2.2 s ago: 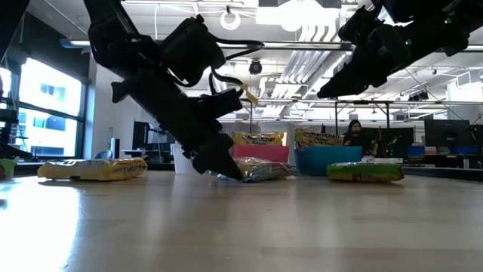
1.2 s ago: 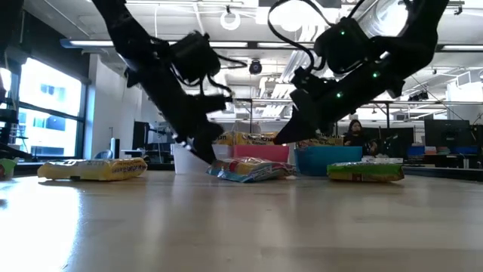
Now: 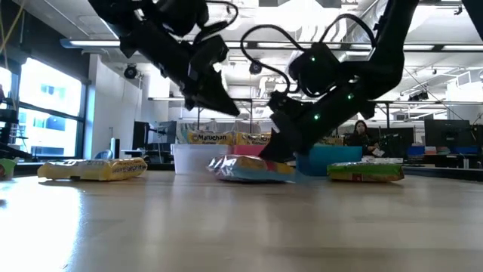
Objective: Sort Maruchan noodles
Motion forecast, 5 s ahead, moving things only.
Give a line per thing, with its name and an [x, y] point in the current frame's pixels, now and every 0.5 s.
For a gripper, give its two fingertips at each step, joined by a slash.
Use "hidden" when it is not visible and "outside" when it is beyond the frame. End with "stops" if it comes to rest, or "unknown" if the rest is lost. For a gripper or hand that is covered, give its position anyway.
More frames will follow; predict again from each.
yellow and blue Maruchan beef noodle packet: [253, 168] [248, 172] [259, 173] [259, 173] [264, 174] [271, 173] [268, 170] [266, 159] [264, 147] [267, 145] [264, 139]
robot's left gripper: [238, 114]/[238, 114] [220, 144]/[221, 143] [237, 176]/[242, 165] [239, 174]/[242, 163] [250, 173]/[253, 163] [264, 181]/[266, 173] [270, 152]/[270, 152] [269, 115]/[269, 115] [267, 109]/[267, 109] [268, 106]/[268, 106] [269, 99]/[269, 99]
robot's right gripper: [253, 168]/[253, 168] [244, 162]/[244, 162] [243, 161]/[243, 161] [254, 137]/[253, 137] [293, 124]/[293, 124] [312, 151]/[312, 151] [315, 181]/[315, 181] [322, 157]/[321, 157] [306, 114]/[301, 131] [280, 126]/[278, 146] [265, 129]/[262, 146]

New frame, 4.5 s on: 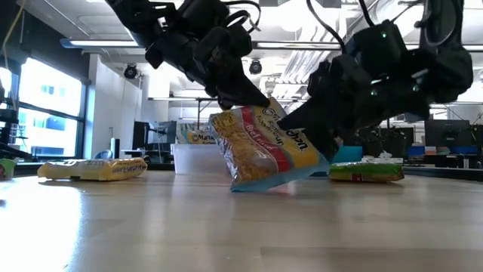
yellow and blue Maruchan beef noodle packet: [267, 145] [264, 139] [261, 136] [257, 114] [248, 93] [245, 96] [241, 105] [233, 106] [222, 105] [216, 119] [212, 118]
robot's left gripper: [268, 106]/[268, 106] [269, 99]/[269, 99] [255, 64]/[255, 64] [201, 62]/[201, 62] [169, 61]/[169, 61] [166, 70]/[166, 70] [185, 76]/[182, 72] [203, 92]/[199, 85] [175, 96]/[173, 92] [166, 104]/[166, 104] [167, 101]/[167, 101]
robot's right gripper: [280, 126]/[278, 146] [265, 129]/[262, 146] [263, 127]/[261, 133] [258, 107]/[257, 112] [249, 98]/[249, 101] [249, 93]/[249, 94] [248, 101]/[247, 102] [240, 115]/[239, 115] [225, 101]/[225, 101] [218, 120]/[217, 120] [213, 119]/[213, 118]

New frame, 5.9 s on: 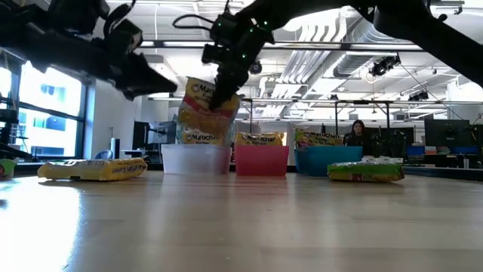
yellow and blue Maruchan beef noodle packet: [208, 109] [202, 99] [197, 89] [192, 85] [189, 83] [187, 83] [185, 82] [188, 84] [191, 88] [195, 98] [202, 117]
robot's left gripper: [176, 89]/[177, 88] [173, 82]/[177, 78] [179, 68]/[181, 62] [175, 58]/[175, 50] [178, 55]/[175, 42] [172, 60]/[171, 49] [178, 56]/[176, 43] [196, 64]/[195, 56] [194, 63]/[194, 63] [193, 77]/[193, 77] [201, 104]/[201, 104]
robot's right gripper: [211, 108]/[210, 108] [211, 93]/[210, 93] [198, 81]/[197, 82] [198, 80]/[197, 82] [194, 77]/[192, 78] [193, 76]/[191, 78] [191, 74]/[189, 76] [191, 74]/[190, 76] [214, 55]/[212, 58] [263, 15]/[263, 15] [263, 6]/[263, 6]

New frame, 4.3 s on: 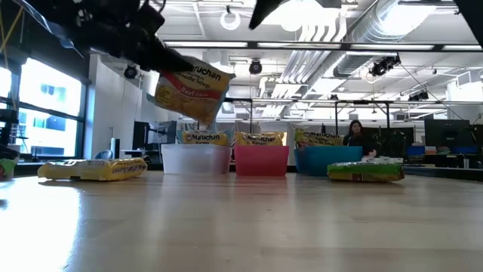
yellow and blue Maruchan beef noodle packet: [192, 90] [199, 109] [205, 126] [205, 131] [206, 134] [207, 136] [207, 136] [207, 136] [207, 136] [206, 135] [206, 131]
robot's left gripper: [192, 68]/[192, 68] [197, 93]/[197, 93] [201, 111]/[201, 111] [200, 118]/[200, 118] [205, 118]/[205, 118] [211, 122]/[211, 122] [211, 122]/[210, 122] [210, 120]/[210, 120] [210, 119]/[210, 119] [208, 118]/[208, 118] [199, 108]/[199, 106]
robot's right gripper: [251, 27]/[251, 28] [264, 8]/[264, 8] outside [225, 46]/[225, 46] [216, 106]/[216, 106] [218, 109]/[218, 109] [223, 115]/[223, 115] [238, 117]/[241, 118] [231, 126]/[235, 127] [229, 121]/[229, 121] [227, 114]/[227, 114]

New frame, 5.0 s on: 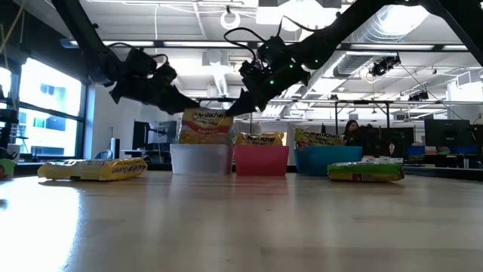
yellow and blue Maruchan beef noodle packet: [206, 131] [207, 131] [207, 130] [204, 127] [200, 124] [197, 121] [195, 114] [196, 113] [197, 110] [199, 108] [202, 110]
robot's left gripper: [199, 108]/[199, 106] [196, 115]/[195, 115] [199, 117]/[199, 117] [201, 108]/[201, 108] [203, 107]/[203, 107] [203, 97]/[203, 97] [201, 84]/[201, 84] [201, 83]/[201, 83] [201, 76]/[201, 76] [199, 71]/[199, 71] [197, 87]/[197, 87]
robot's right gripper: [227, 114]/[227, 114] [227, 110]/[227, 110] [227, 109]/[227, 109] [233, 114]/[234, 116] [226, 135]/[230, 137] [224, 133]/[228, 135] [220, 125]/[220, 126] [223, 115]/[224, 121] [214, 108]/[216, 114] [213, 106]/[213, 107] [226, 105]/[226, 105]

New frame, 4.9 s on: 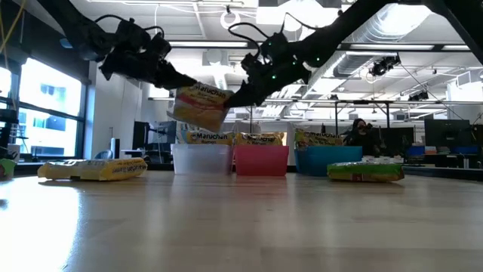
yellow and blue Maruchan beef noodle packet: [201, 107] [208, 122] [205, 130] [204, 131] [202, 132] [199, 133] [194, 136] [191, 141] stops
translucent white plastic bin: [202, 159] [202, 159] [200, 159] [199, 159] [194, 159] [190, 159] stops
robot's left gripper: [196, 83]/[196, 83] [205, 102]/[205, 102] [203, 118]/[203, 118] [203, 119]/[203, 119] [201, 120]/[201, 120] [201, 120]/[201, 120] [194, 96]/[195, 97] [171, 113]/[171, 113] [149, 128]/[149, 128] [139, 144]/[139, 144] [151, 144]/[151, 144]
robot's right gripper: [224, 104]/[224, 104] [230, 112]/[230, 112] [222, 115]/[222, 115] [220, 117]/[220, 117] [213, 114]/[213, 114] [213, 123]/[213, 123] [218, 133]/[218, 133] [217, 133]/[217, 133] [227, 133]/[227, 133] [219, 128]/[219, 128] [220, 123]/[220, 123]

